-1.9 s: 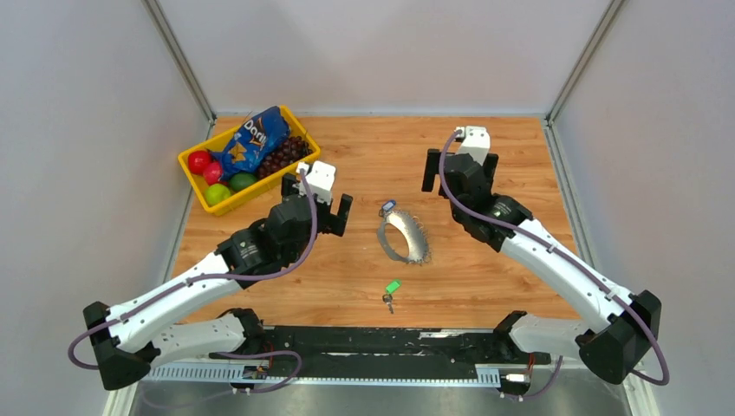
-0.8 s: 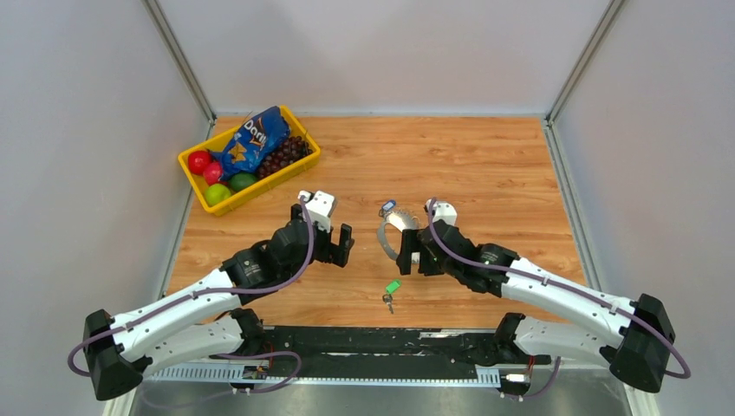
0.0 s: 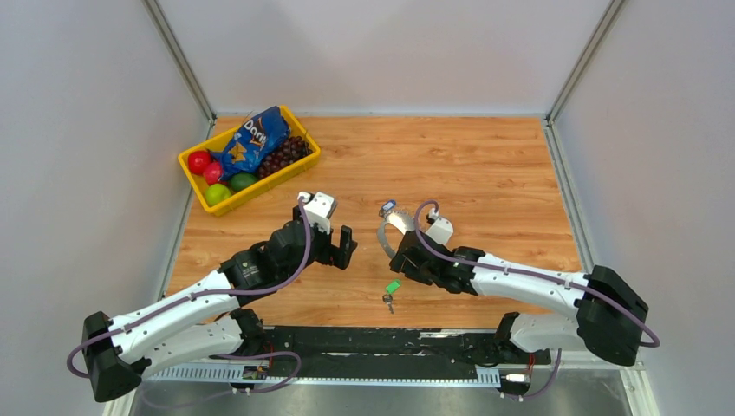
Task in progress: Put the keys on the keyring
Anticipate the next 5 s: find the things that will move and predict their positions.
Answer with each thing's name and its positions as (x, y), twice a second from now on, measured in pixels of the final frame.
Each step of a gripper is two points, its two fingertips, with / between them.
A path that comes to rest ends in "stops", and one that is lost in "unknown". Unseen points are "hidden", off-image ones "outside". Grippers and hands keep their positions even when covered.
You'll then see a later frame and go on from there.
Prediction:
large metal keyring with blue tag: (403, 236) (403, 236) (403, 236) (403, 236) (399, 233) (396, 235) (394, 257) (363, 262) (362, 276) (360, 280) (359, 286)
robot's left gripper: (325, 229)/(355, 242) (327, 230)/(356, 243) (329, 230)/(358, 243) (329, 231)/(358, 244) (329, 231)/(358, 244) (329, 227)/(358, 240) (331, 222)/(358, 237) (342, 230)/(362, 252) (347, 234)/(359, 265) (350, 249)/(353, 268) (350, 253)/(351, 266)
robot's right gripper: (392, 263)/(410, 270) (398, 265)/(411, 271) (405, 262)/(414, 267) (410, 262)/(412, 263) (411, 257)/(411, 257) (401, 244)/(401, 244) (386, 235)/(386, 235) (378, 241)/(378, 241) (367, 265)/(367, 265) (358, 260)/(358, 260) (356, 259)/(356, 259)

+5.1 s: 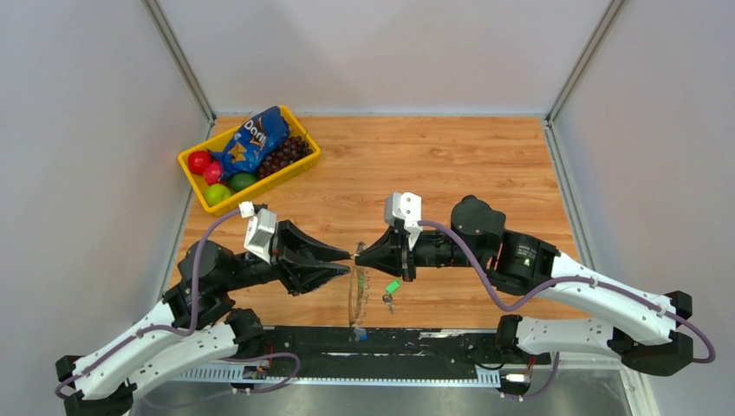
large metal keyring with blue tag: (358, 290) (357, 277) (357, 271) (353, 284) (356, 284) (355, 283) (356, 283) (355, 286) (352, 291) stops
robot's left gripper: (350, 253)/(351, 266) (350, 248)/(351, 271) (345, 246)/(348, 272) (348, 255)/(349, 267) (349, 261)/(349, 261) (350, 261)/(350, 261) (351, 259)/(351, 259) (354, 265)/(354, 265) (347, 271)/(347, 271) stops
robot's right gripper: (356, 260)/(356, 260) (355, 264)/(355, 264) (357, 263)/(357, 263) (350, 261)/(350, 261) (350, 264)/(350, 264) (352, 271)/(353, 254) (365, 271)/(368, 250) (360, 265)/(362, 245) (355, 272)/(355, 258) (350, 276)/(349, 265) (346, 272)/(346, 272)

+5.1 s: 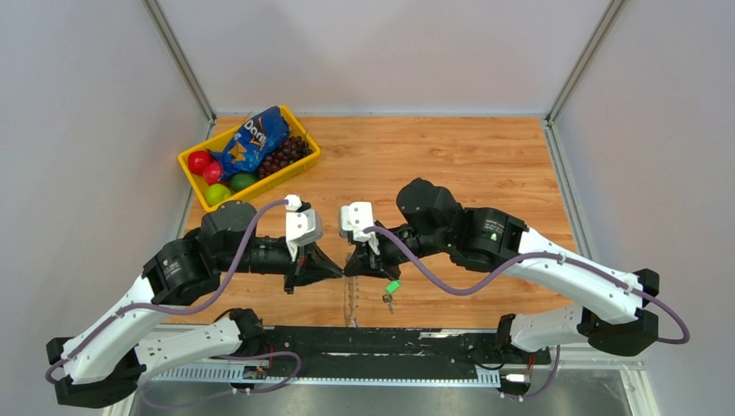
large metal keyring with blue tag: (351, 290) (355, 286) (361, 293) (367, 307) (368, 321) (362, 316) (371, 288) (410, 273) (415, 259) stops
robot's left gripper: (342, 273)/(342, 273) (322, 249)/(325, 276) (329, 240)/(334, 267) (327, 244)/(329, 275) (324, 259)/(321, 293) (326, 258)/(323, 291) (338, 239)/(346, 262) (355, 245)/(370, 256) (362, 269)/(380, 270) (368, 294)/(386, 295) (380, 289)/(398, 291)
robot's right gripper: (346, 272)/(346, 272) (353, 265)/(353, 265) (362, 259)/(362, 259) (359, 285)/(359, 285) (373, 311)/(373, 311) (369, 300)/(369, 300) (374, 266)/(374, 266) (408, 247)/(408, 247) (421, 237)/(421, 237) stops

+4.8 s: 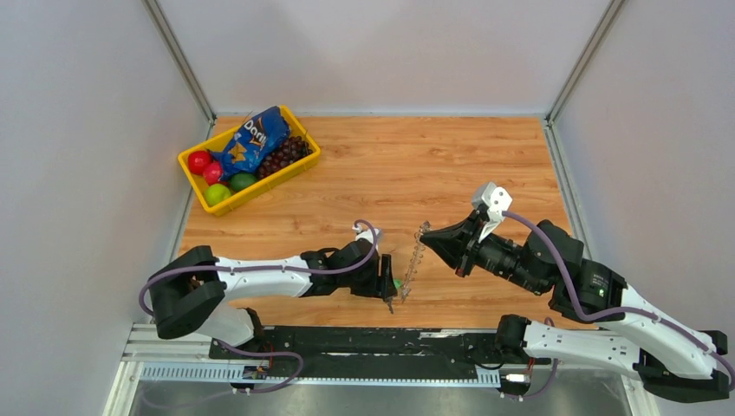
large metal keyring with blue tag: (413, 261) (410, 256) (416, 262) (418, 263) (417, 264) (415, 267) (420, 276) (408, 294) (395, 291) (372, 289) (371, 285)
key with green tag: (390, 295) (390, 295) (390, 295) (392, 295) (393, 294) (392, 294) (386, 289) (376, 283) (369, 269) (364, 264) (363, 264)
robot's left gripper: (377, 290)/(396, 292) (382, 291)/(398, 293) (385, 292)/(397, 294) (385, 294)/(392, 295) (388, 295)/(389, 295) (389, 292)/(389, 292) (383, 286)/(383, 286) (373, 277)/(373, 277) (366, 261)/(366, 261) (362, 257)/(362, 257) (360, 258)/(360, 258)
robot's right gripper: (420, 236)/(420, 236) (422, 236)/(422, 236) (424, 236)/(424, 236) (423, 238)/(423, 238) (425, 238)/(425, 238) (422, 240)/(422, 240) (425, 253)/(425, 253) (411, 278)/(411, 278) (396, 278)/(396, 278) (380, 270)/(380, 270) (371, 261)/(371, 261)

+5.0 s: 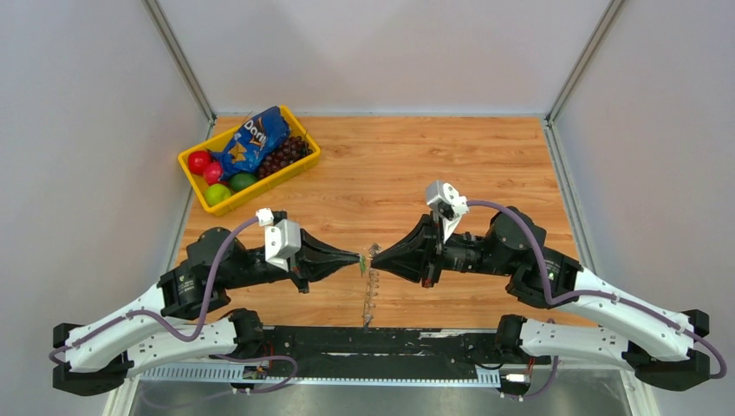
large metal keyring with blue tag: (371, 285) (363, 282) (368, 278) (364, 276) (366, 276) (371, 269) (365, 273) (375, 275) (371, 278) stops
robot's left gripper: (360, 258)/(360, 258) (359, 259)/(359, 259) (358, 261)/(358, 261) (358, 261)/(358, 261) (359, 261)/(359, 261) (362, 254)/(363, 275) (353, 243)/(358, 271) (343, 240)/(346, 273) (356, 244)/(357, 268) (362, 250)/(362, 265) (362, 250)/(362, 264)
robot's right gripper: (371, 261)/(371, 261) (367, 259)/(367, 259) (367, 253)/(367, 253) (368, 248)/(368, 248) (369, 248)/(369, 248) (367, 243)/(367, 243) (366, 245)/(366, 245) (374, 249)/(374, 249) (371, 253)/(371, 253) stops

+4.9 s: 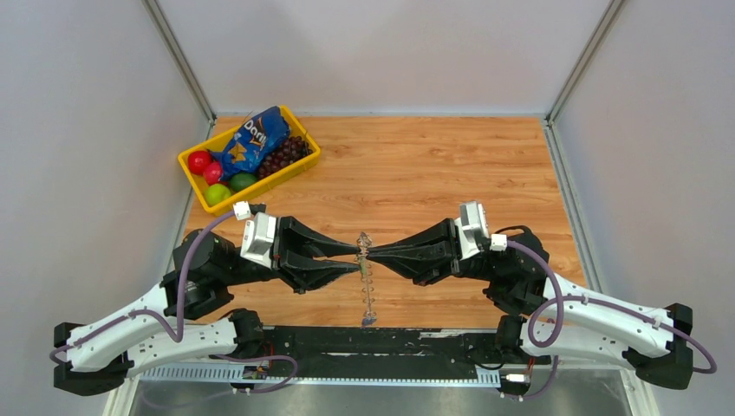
large metal keyring with blue tag: (366, 278) (368, 278) (369, 276) (366, 271) (371, 286) (367, 290) (367, 294) (365, 296) (365, 296) (363, 292) (368, 291)
key with green tag: (362, 267) (362, 267) (363, 267) (364, 264) (365, 277) (360, 285) (360, 288) (358, 288) (357, 288) (357, 286) (365, 282)
robot's left gripper: (362, 250)/(362, 264) (364, 253)/(364, 260) (365, 252)/(365, 252) (367, 252)/(367, 252) (367, 266)/(367, 266) (363, 278)/(363, 278) (363, 280)/(363, 280) (363, 280)/(363, 280) (361, 280)/(361, 280) (359, 280)/(359, 280) (355, 266)/(355, 275)
robot's right gripper: (367, 253)/(367, 253) (366, 254)/(366, 254) (366, 254)/(366, 254) (389, 251)/(391, 237) (381, 263)/(385, 247) (377, 272)/(379, 260) (372, 282)/(373, 270) (364, 282)/(365, 270) (362, 280)/(362, 276) (361, 276)/(361, 276) (368, 272)/(368, 272)

